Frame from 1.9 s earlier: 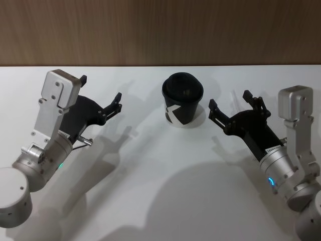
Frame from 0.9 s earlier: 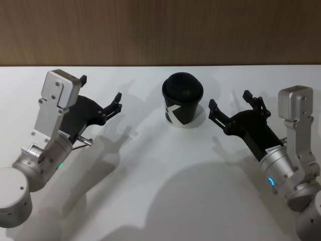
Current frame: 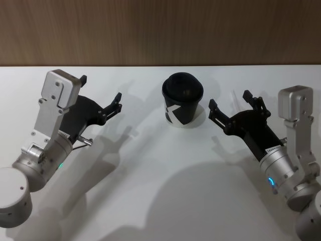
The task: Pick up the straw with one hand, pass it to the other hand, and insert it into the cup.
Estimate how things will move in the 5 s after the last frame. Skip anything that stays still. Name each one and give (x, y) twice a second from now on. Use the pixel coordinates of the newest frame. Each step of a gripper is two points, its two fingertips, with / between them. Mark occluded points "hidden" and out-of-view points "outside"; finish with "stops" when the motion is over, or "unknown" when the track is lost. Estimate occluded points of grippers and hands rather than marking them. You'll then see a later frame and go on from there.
robot's right gripper: (213, 102)/(246, 92) (213, 102)/(246, 92) (215, 104)/(248, 94) (221, 112)/(255, 103) (224, 116)/(257, 108) (227, 122)/(259, 116) (228, 129)/(259, 122) (228, 132)/(259, 125) (229, 133)/(260, 126) stops

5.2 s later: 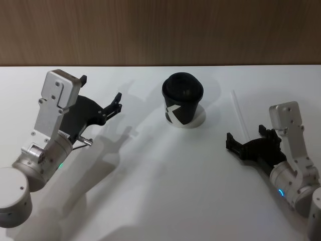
white translucent straw: (241, 116) (241, 116) (241, 116) (236, 116) (238, 103) (241, 90) (241, 71) (235, 47) (226, 38) (222, 36) (222, 36)
robot's left gripper: (85, 77)/(119, 94) (85, 77)/(119, 94) (85, 77)/(119, 94) (85, 77)/(119, 94) (85, 77)/(119, 94) (85, 77)/(119, 94) (85, 77)/(119, 94) (85, 77)/(119, 94) (85, 77)/(119, 94) (89, 74)/(122, 93) (98, 68)/(129, 86)
robot's right gripper: (230, 136)/(261, 127) (234, 134)/(256, 128) (242, 133)/(250, 131) (246, 133)/(247, 132) (247, 130)/(248, 130) (251, 114)/(252, 113) (255, 90)/(257, 90) (251, 67)/(252, 67) (243, 55)/(244, 53) (240, 50)/(242, 49) (240, 49)/(241, 48)

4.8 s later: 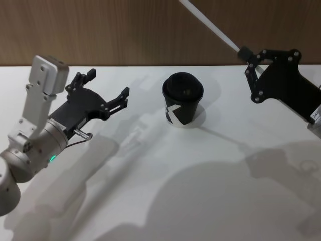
robot's left gripper: (95, 71)/(127, 89) (101, 63)/(131, 80) (105, 50)/(129, 61) (112, 29)/(127, 34) (137, 13)/(142, 12) (161, 10)/(171, 6) (174, 10)/(189, 5) (182, 11)/(199, 4) (188, 9)/(205, 2) (191, 5)/outside (194, 2)/outside

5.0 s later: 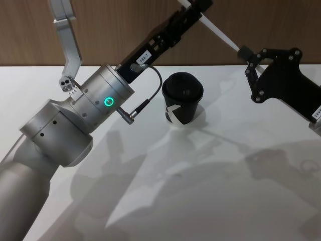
white translucent straw: (222, 36) (221, 35) (221, 35) (221, 35) (214, 39) (206, 40) (198, 40) (192, 40) (192, 41) (191, 42) (189, 44)
robot's left gripper: (194, 2)/outside (197, 2)/outside (197, 3)/(198, 3) (197, 3)/(198, 2) (196, 8)/(197, 8) (190, 11)/(191, 11) (190, 8)/(192, 9) (195, 15)/(196, 16) (198, 21)/(200, 22) (198, 22)/(199, 24) (195, 25)/(197, 27)
robot's right gripper: (240, 49)/(241, 48) (240, 49)/(241, 48) (240, 49)/(241, 48) (233, 53)/(244, 40) (224, 63)/(251, 29) (221, 68)/(256, 25) stops

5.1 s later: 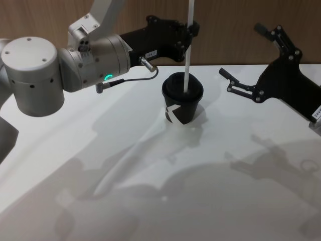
white translucent straw: (189, 45) (187, 44) (187, 43) (189, 46) (190, 52) (191, 56) (190, 77) (189, 93) stops
robot's left gripper: (195, 26)/(196, 27) (192, 25)/(194, 26) (192, 24)/(194, 25) (194, 25)/(196, 26) (196, 31)/(198, 32) (197, 34)/(198, 36) (194, 30)/(206, 40) (186, 28)/(212, 48) (176, 35)/(203, 57) (164, 33)/(193, 54) (159, 27)/(188, 48)
robot's right gripper: (221, 68)/(256, 25) (221, 68)/(256, 25) (221, 68)/(256, 25) (221, 68)/(256, 25) (221, 68)/(256, 25) (221, 68)/(256, 25) (221, 68)/(256, 25) (222, 62)/(258, 20) (230, 31)/outside (236, 1)/outside (230, 6)/outside

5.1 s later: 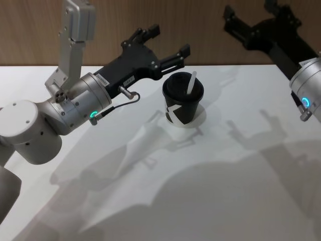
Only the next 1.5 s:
robot's left gripper: (158, 26)/(188, 47) (155, 23)/(185, 43) stops
robot's right gripper: (227, 11)/(267, 1) (218, 28)/(257, 18) (216, 33)/(255, 22) (216, 35)/(254, 24)

